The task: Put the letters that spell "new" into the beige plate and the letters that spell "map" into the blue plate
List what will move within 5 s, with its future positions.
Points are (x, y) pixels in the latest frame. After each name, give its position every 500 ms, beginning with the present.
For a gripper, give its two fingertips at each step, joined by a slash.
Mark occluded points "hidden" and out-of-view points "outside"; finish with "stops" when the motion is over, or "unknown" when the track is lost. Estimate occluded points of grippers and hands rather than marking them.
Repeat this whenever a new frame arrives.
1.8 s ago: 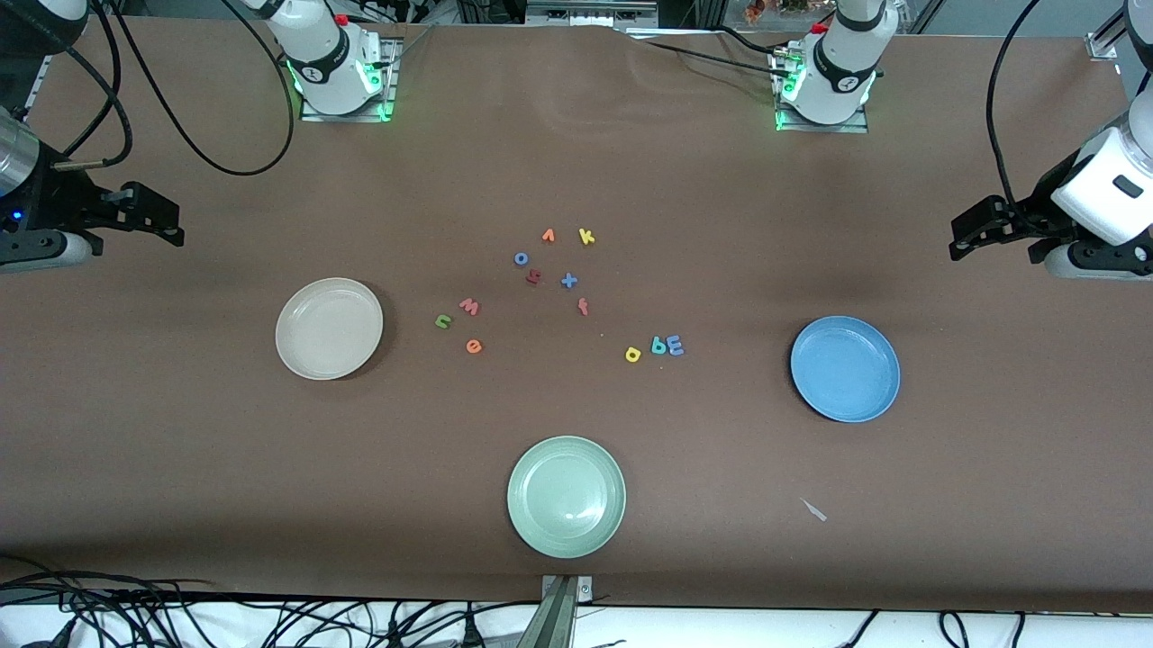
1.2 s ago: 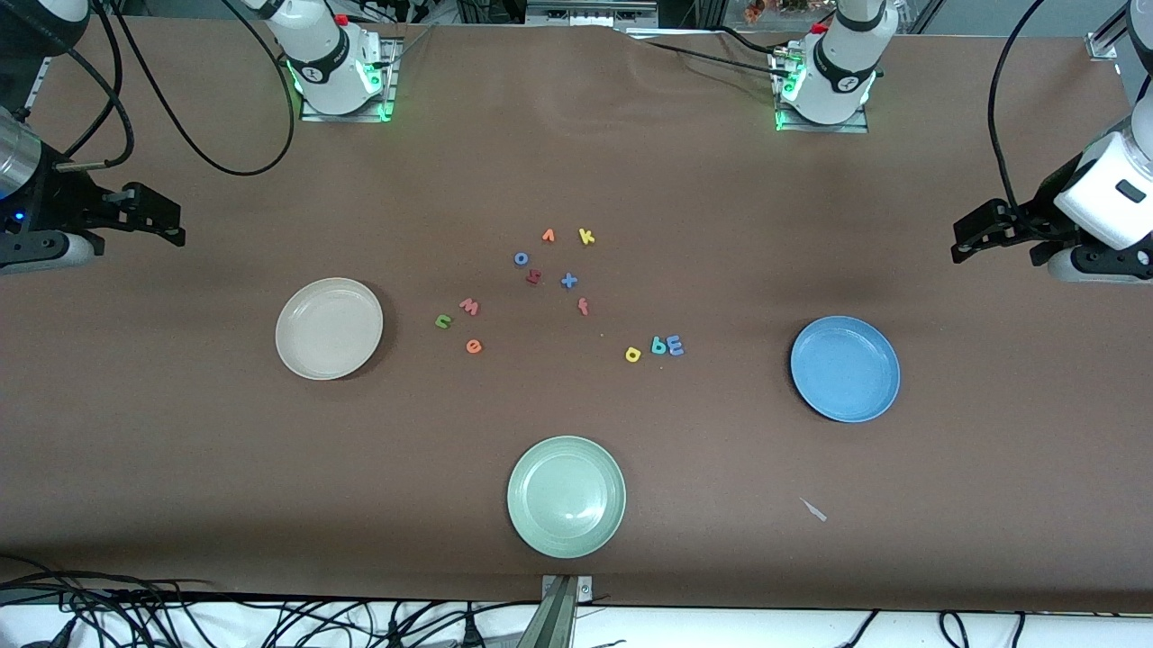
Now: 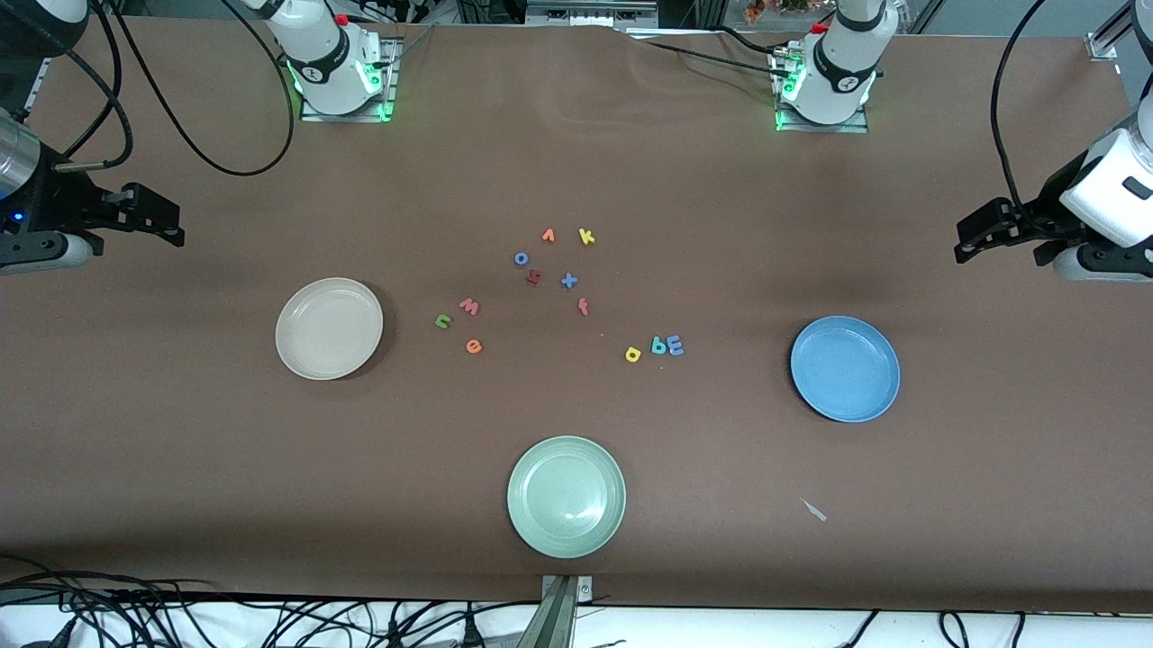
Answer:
robot's left gripper: (960, 255)/(1033, 257) (960, 255)/(1033, 257) (960, 255)/(1034, 257) (960, 255)/(1033, 257) (959, 255)/(1032, 257) (963, 255)/(1037, 257) (960, 255)/(1033, 258) (951, 262)/(1023, 265) (960, 262)/(1032, 265) (961, 251)/(1032, 256) (867, 255)/(934, 265)

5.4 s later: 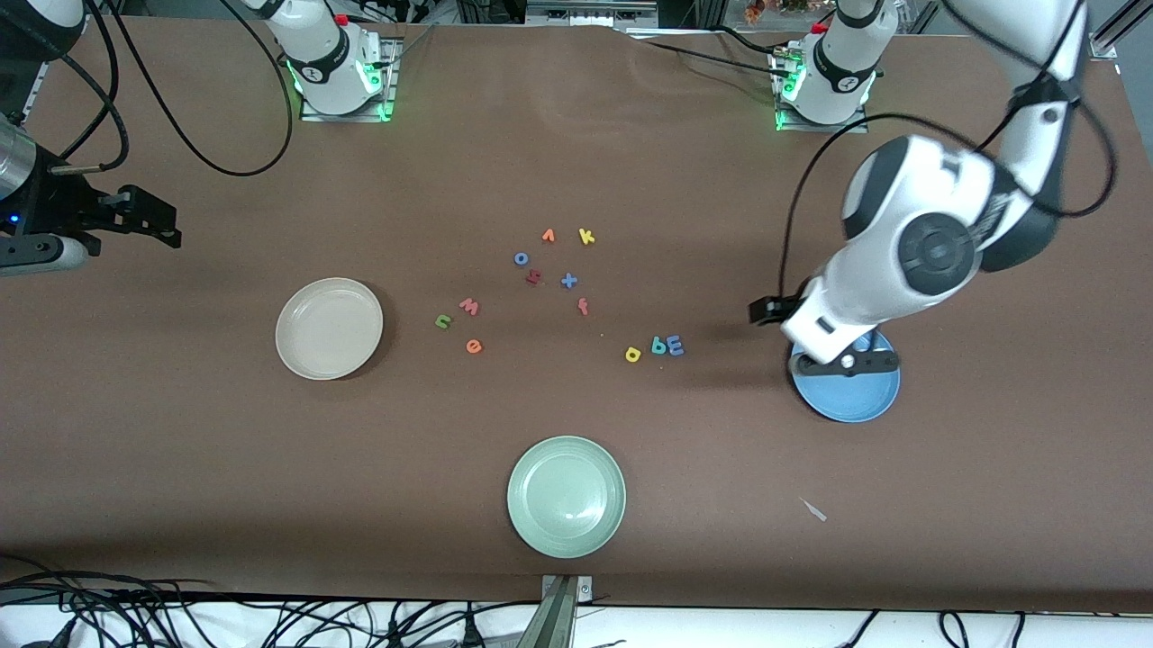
robot's left gripper: (758, 320)/(815, 317) (665, 333)/(712, 328) (662, 327)/(689, 325) (661, 333)/(686, 332) (663, 332)/(687, 331) (666, 341)/(686, 340) (677, 349)/(690, 348) (756, 359)/(770, 360) (831, 360)/(845, 363) (836, 353)/(860, 360) (809, 364)/(858, 379)

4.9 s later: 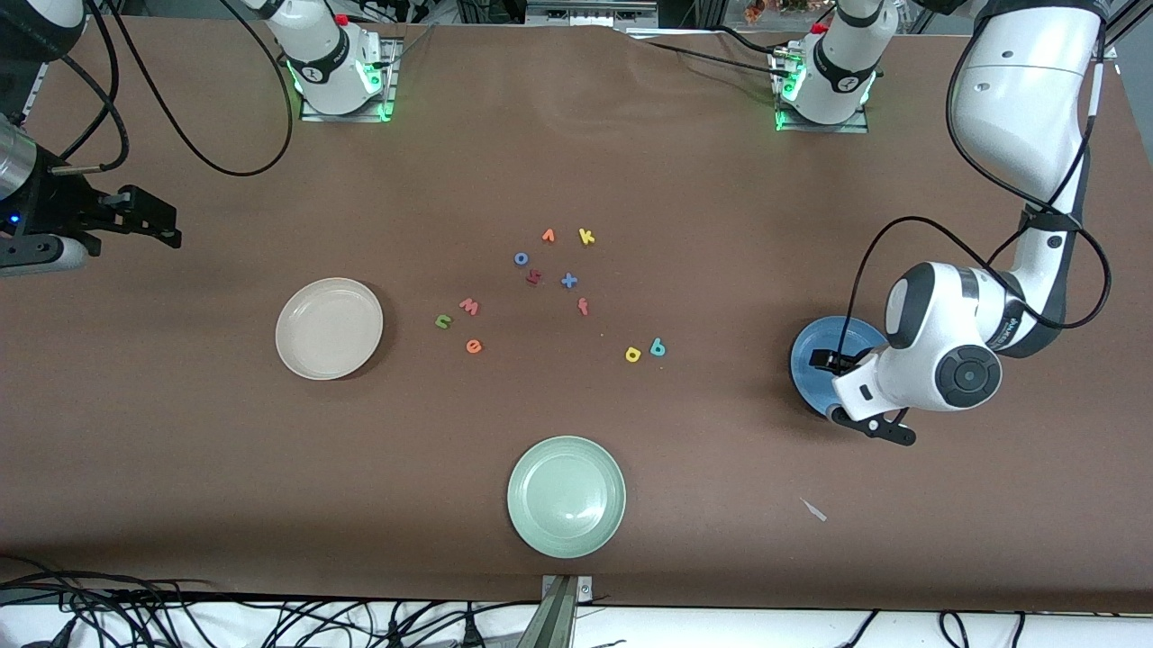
teal letter p: (658, 346) (658, 346) hidden hidden hidden hidden hidden hidden hidden hidden (811, 371)
robot's left gripper: (819, 363)/(868, 378) (726, 361)/(775, 366) (638, 357)/(684, 365) (640, 343)/(682, 351) (645, 344)/(677, 351) (655, 350)/(669, 354) (726, 379)/(741, 382) (811, 388)/(826, 392) (821, 378)/(836, 381) (794, 360)/(837, 372) (691, 340)/(741, 339)
robot's right gripper: (103, 252)/(175, 244) (104, 252)/(176, 244) (98, 253)/(171, 246) (95, 258)/(168, 251) (148, 272)/(217, 260) (257, 309)/(318, 295) (353, 323)/(407, 321) (396, 324)/(444, 328) (411, 320)/(456, 325) (418, 319)/(461, 324) (424, 321)/(457, 324)

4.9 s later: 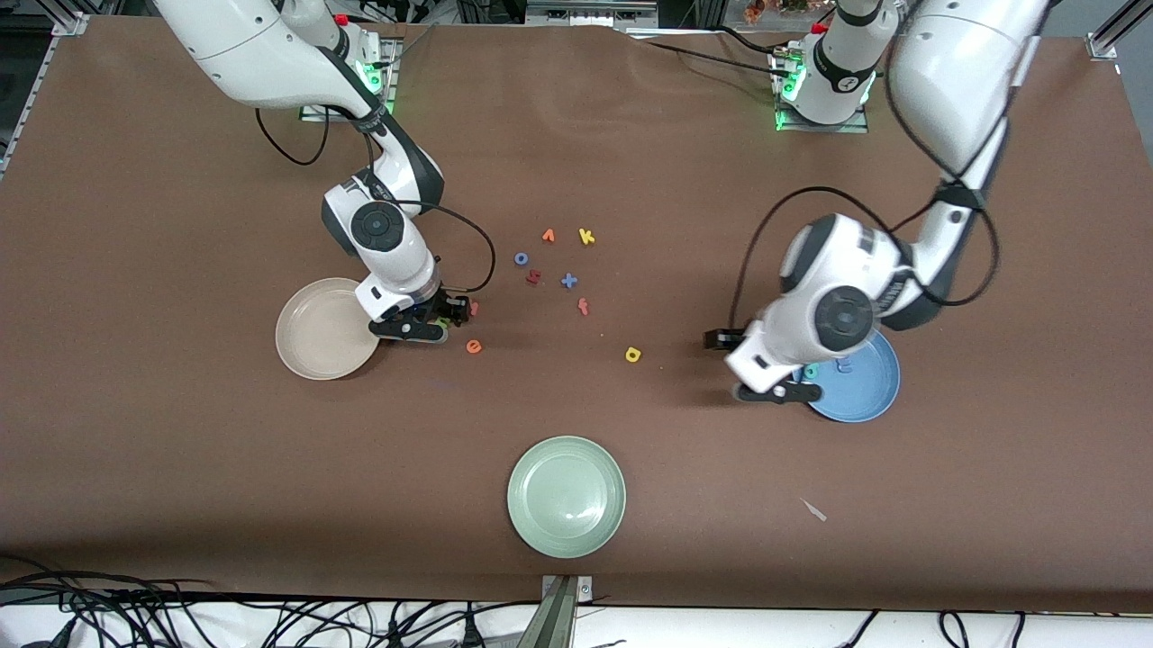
yellow letter a: (632, 355) hidden hidden hidden hidden hidden hidden hidden (825, 355) stops
green letter n: (443, 320) hidden hidden hidden hidden hidden (333, 319) (333, 319) (333, 319) hidden hidden
robot's left gripper: (715, 343)/(765, 344) (631, 356)/(677, 346) (612, 358)/(653, 341) (626, 356)/(642, 349) (641, 363)/(655, 356) (710, 365)/(727, 360) (821, 361)/(839, 363) (832, 352)/(865, 358) (845, 357)/(905, 368) (903, 296)/(974, 304) (887, 251)/(957, 260)
robot's right gripper: (423, 321)/(457, 324) (433, 324)/(450, 326) (403, 328)/(417, 329) (325, 323)/(341, 321) (361, 308)/(400, 309) (439, 297)/(476, 302) (450, 299)/(486, 304) (448, 306)/(484, 310) (453, 312)/(475, 314) (437, 319)/(456, 321) (351, 328)/(372, 328)

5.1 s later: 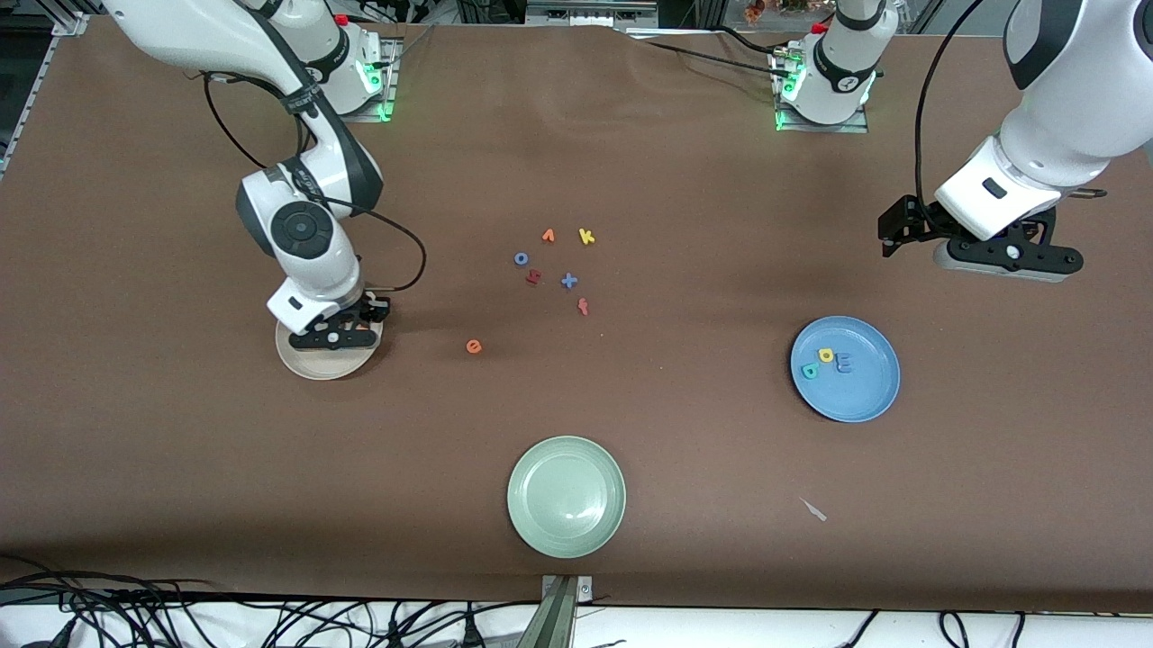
orange letter e: (474, 346) (474, 346) (474, 346) hidden hidden (474, 346) (474, 346) hidden hidden hidden (308, 315)
robot's left gripper: (887, 250)/(957, 259) (901, 247)/(974, 256) (910, 247)/(985, 256) (914, 252)/(988, 260) stops
robot's right gripper: (346, 327)/(366, 327) (334, 319)/(375, 319) (422, 336)/(461, 339) (453, 336)/(490, 341) (459, 339)/(485, 343) (456, 345)/(483, 349) (460, 346)/(485, 350) (465, 350)/(479, 352) (389, 349)/(405, 349) (295, 313)/(314, 310) (275, 310)/(327, 306)

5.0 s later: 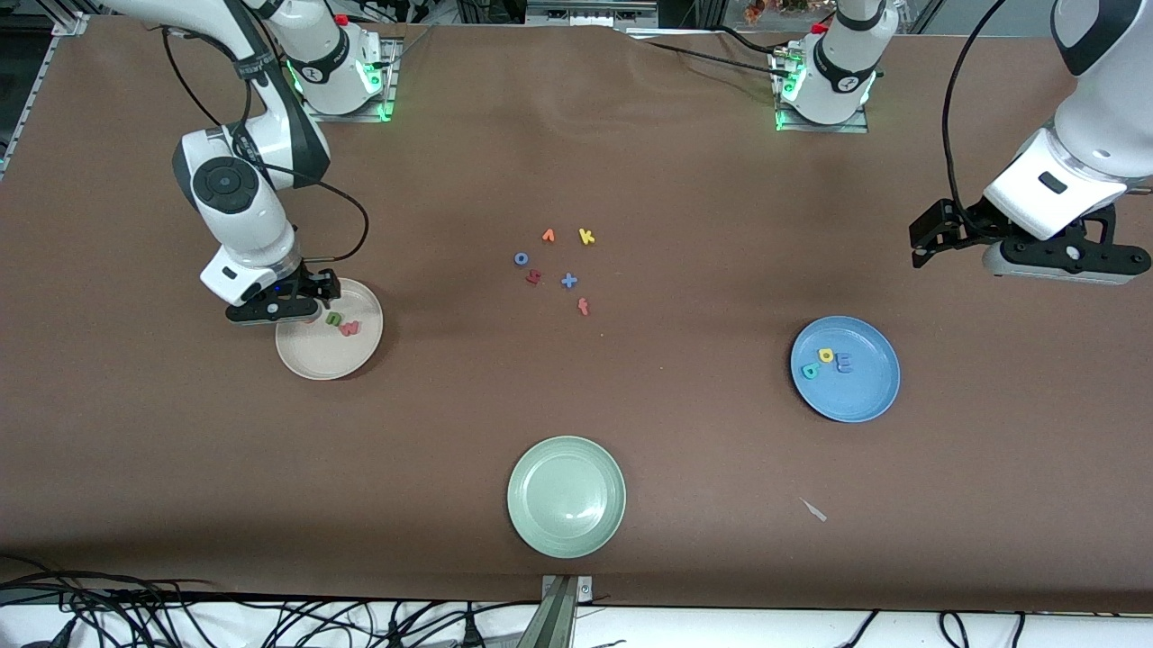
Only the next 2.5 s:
robot's right gripper: (275, 311)/(325, 307) (249, 278)/(312, 276) (136, 246)/(204, 240) (129, 240)/(200, 233) (126, 241)/(197, 234) (106, 243)/(180, 236)

